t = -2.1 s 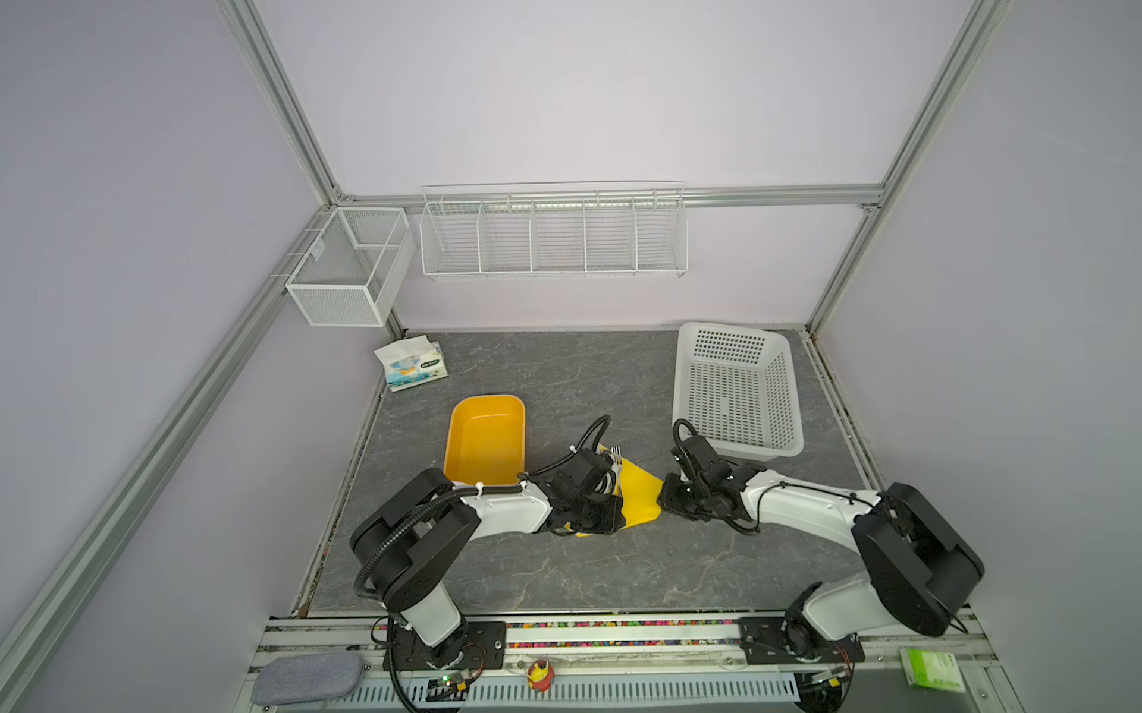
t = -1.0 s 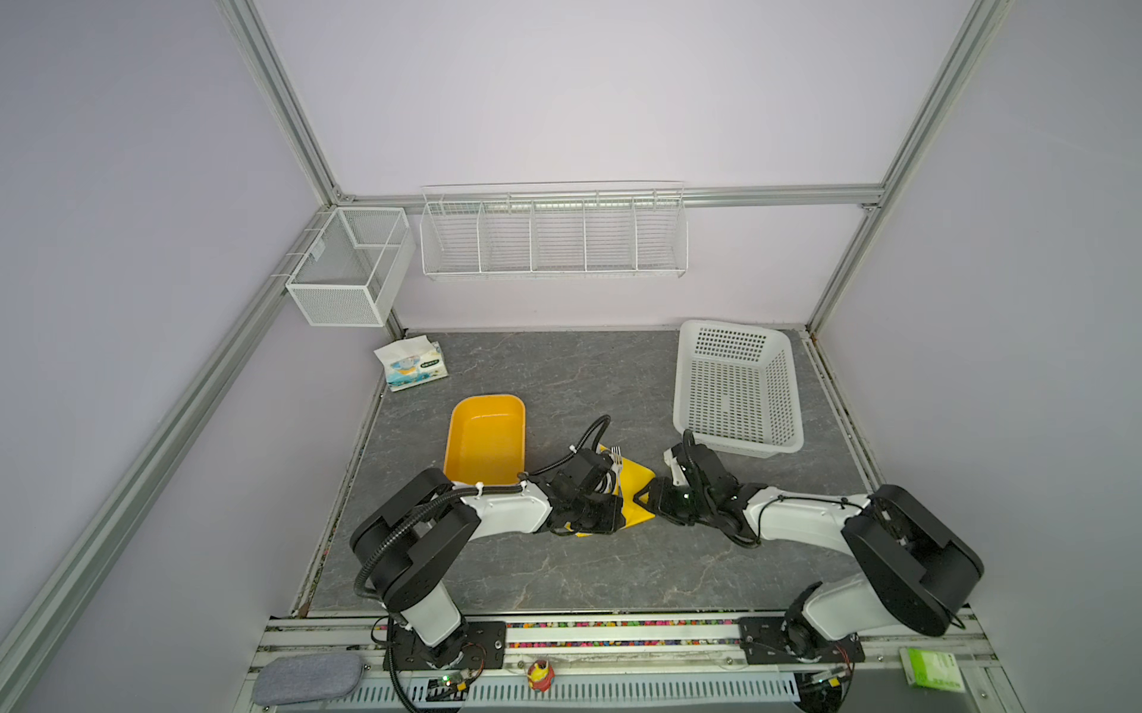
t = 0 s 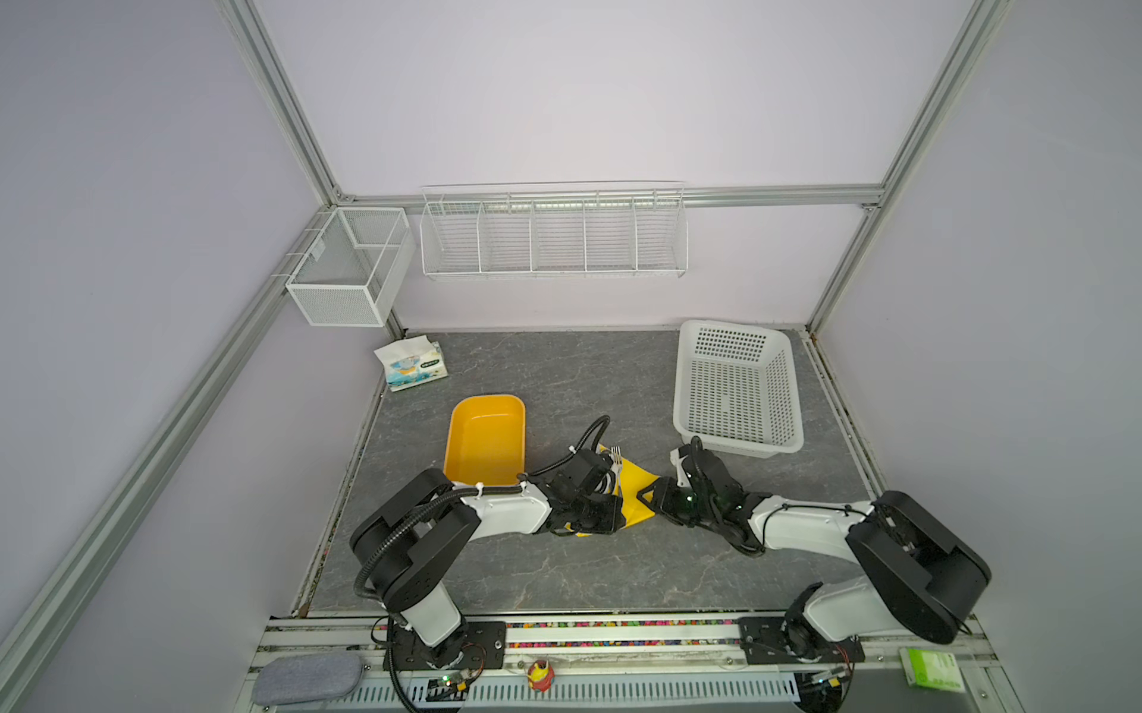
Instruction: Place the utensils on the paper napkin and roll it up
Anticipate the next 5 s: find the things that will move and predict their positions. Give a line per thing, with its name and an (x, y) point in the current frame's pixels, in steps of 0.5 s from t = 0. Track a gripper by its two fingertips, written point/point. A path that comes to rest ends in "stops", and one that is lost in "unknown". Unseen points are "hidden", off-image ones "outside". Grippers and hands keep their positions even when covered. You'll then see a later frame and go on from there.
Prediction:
left gripper: (623, 522)/(623, 515) (623, 522)/(623, 515) (622, 522)/(622, 515) (620, 522)/(620, 515) (609, 517)/(609, 509) (602, 518)/(602, 511) (598, 514)/(598, 506) (591, 503)/(591, 496) (587, 484)/(586, 477) (594, 483)/(592, 476) (593, 492)/(592, 485)
right gripper: (639, 497)/(641, 490) (638, 494)/(640, 487) (634, 493)/(636, 486) (626, 495)/(628, 488) (625, 497)/(626, 490) (617, 499)/(619, 492) (611, 500)/(612, 493) (604, 500)/(606, 492) stops

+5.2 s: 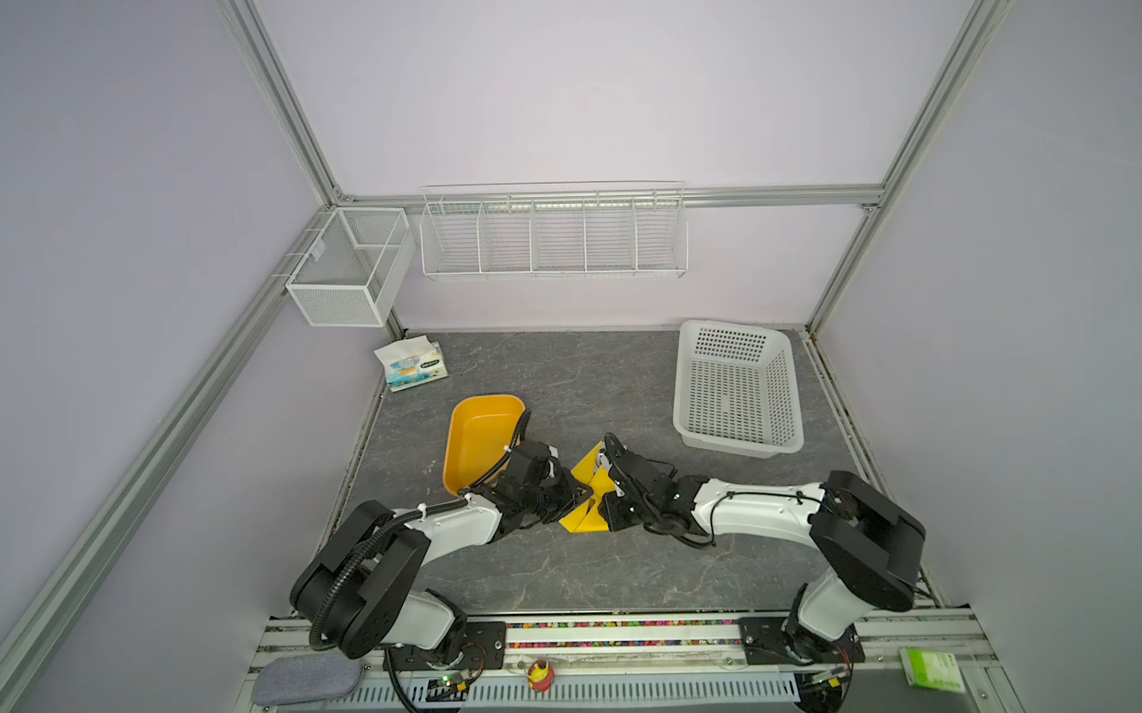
right gripper: (600, 506)/(603, 497) (608, 504)/(612, 497) (611, 517)/(615, 510) (611, 524)/(615, 516) (613, 524)/(616, 517) (614, 522)/(616, 515) (613, 518)/(616, 511) (609, 508)/(613, 500) (606, 500)/(610, 493) (603, 505)/(606, 498) (600, 511)/(602, 503)

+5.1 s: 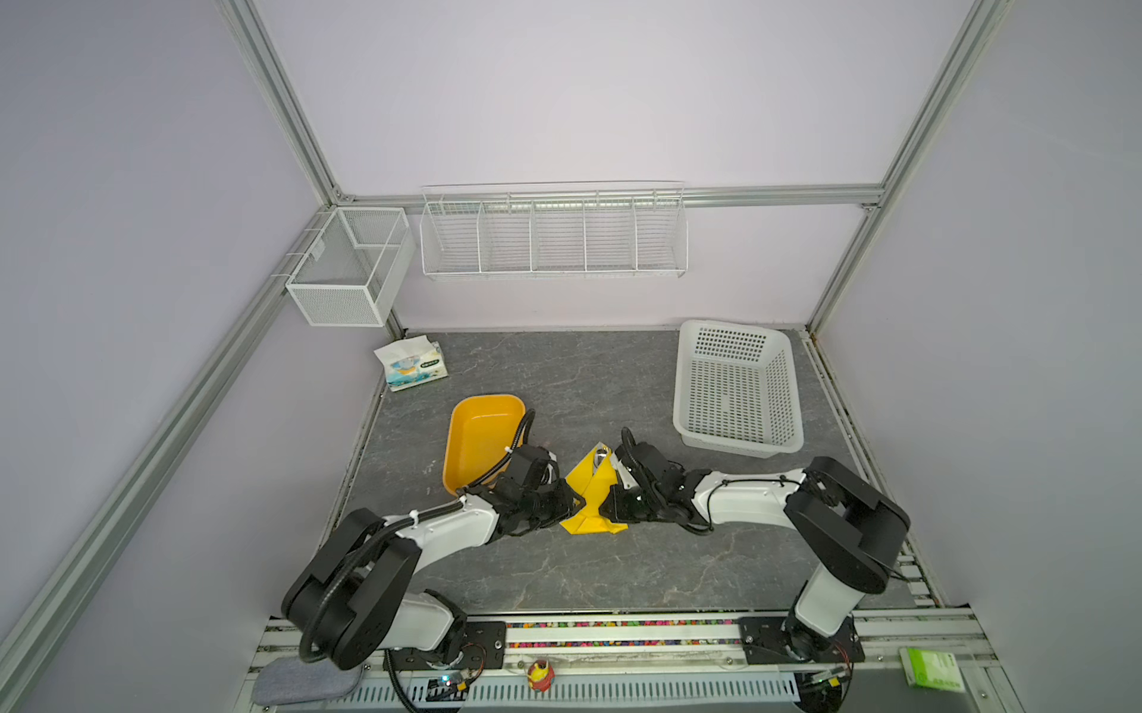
left gripper: (585, 506)/(583, 499) (579, 508)/(577, 501) (572, 509)/(570, 502) (573, 504)/(572, 496) (566, 500)/(566, 491) (555, 501)/(555, 492) (551, 501)/(551, 492) (560, 503)/(560, 494) (580, 483)/(578, 476) (586, 475)/(585, 470) (592, 469)/(591, 463)

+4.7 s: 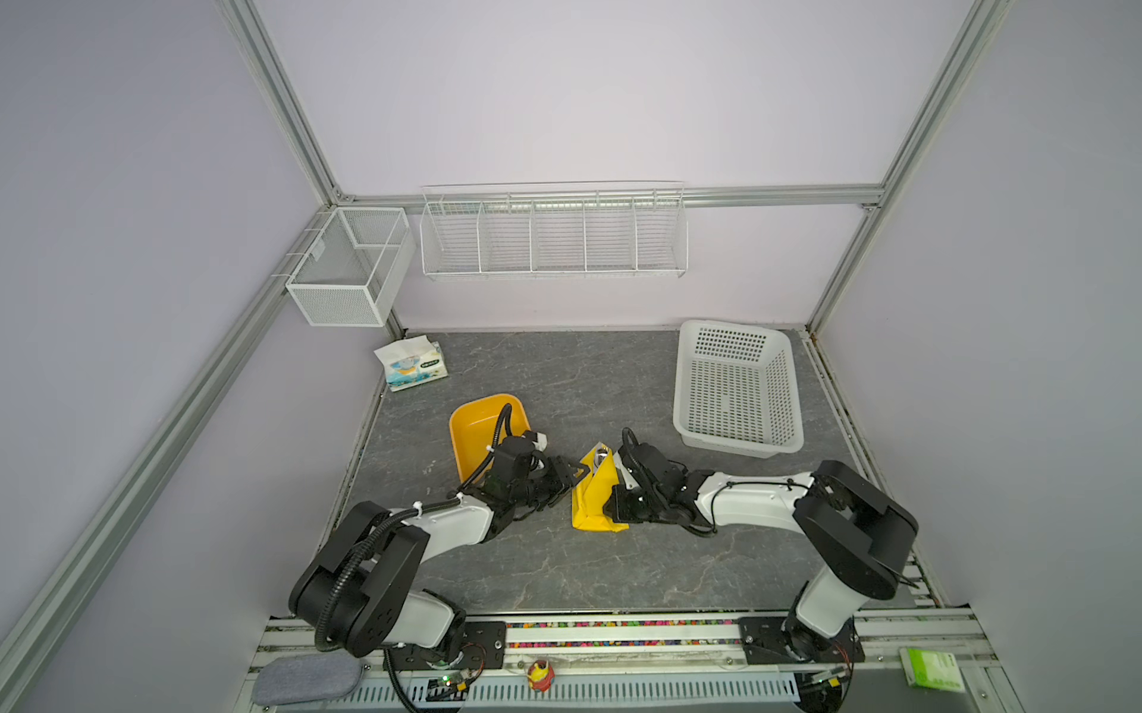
left gripper: (589, 472)/(587, 467) (580, 475)/(578, 468) (559, 489)/(557, 482) (557, 502)/(556, 495) (566, 503)/(564, 496) (576, 485)/(573, 478) (571, 474)/(567, 467) (582, 474)/(580, 467) (585, 481)/(583, 475) (583, 494)/(580, 488) (582, 490)/(580, 485)

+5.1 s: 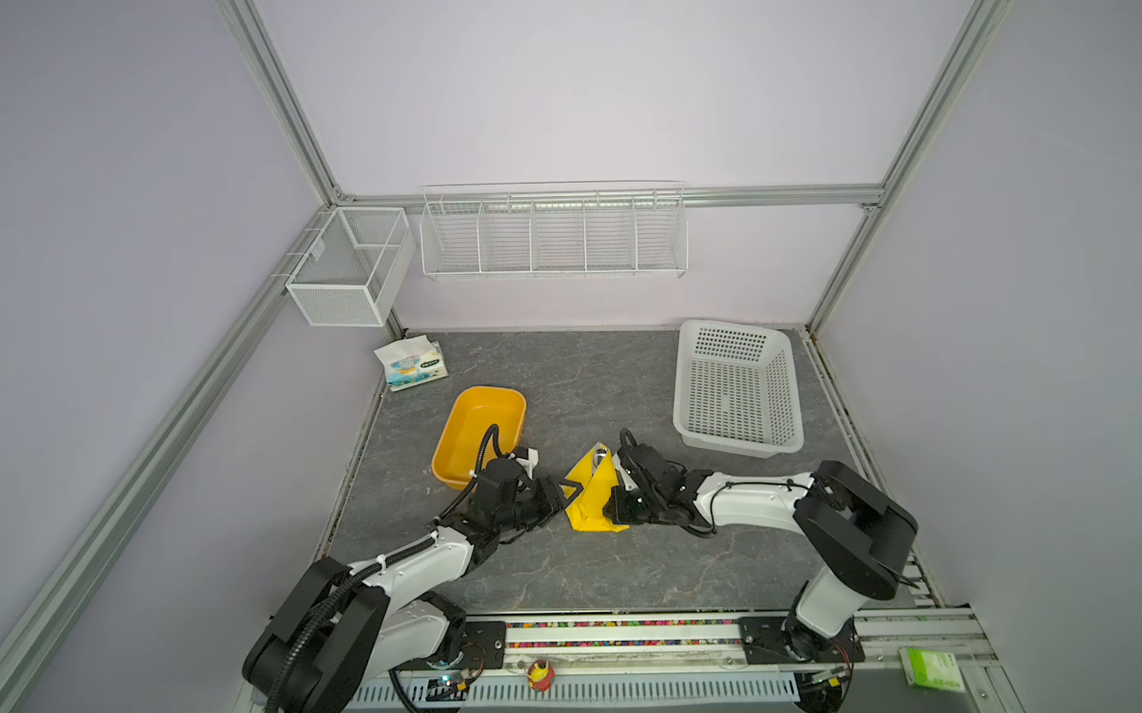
left gripper: (582, 488)/(580, 483) (580, 495)/(578, 490) (578, 500)/(577, 495) (580, 503)/(578, 496) (572, 514)/(570, 507) (571, 513)/(569, 506) (586, 503)/(584, 496) (598, 506)/(596, 499) (605, 499)/(603, 494) (611, 497)/(609, 491) (617, 495)/(615, 488)

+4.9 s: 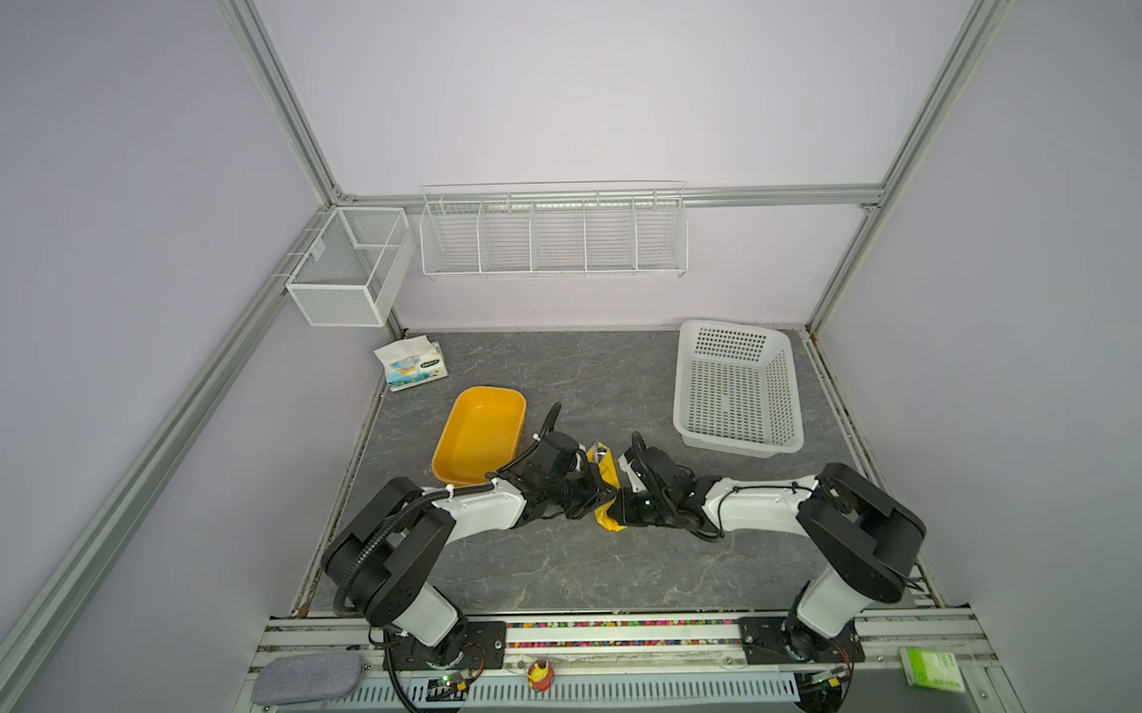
left gripper: (616, 496)/(614, 488) (622, 493)/(620, 486) (626, 492)/(624, 484) (630, 490)/(628, 483) (631, 489)/(630, 482) (632, 488)/(630, 481) (633, 488)/(631, 481) (637, 484)/(635, 476) (632, 486)/(630, 479) stops
right gripper: (607, 515)/(608, 508) (613, 509)/(615, 502) (620, 514)/(621, 507) (622, 513)/(624, 506) (626, 504)/(629, 494) (624, 507)/(627, 496) (625, 508)/(628, 498) (633, 511)/(635, 504) stops

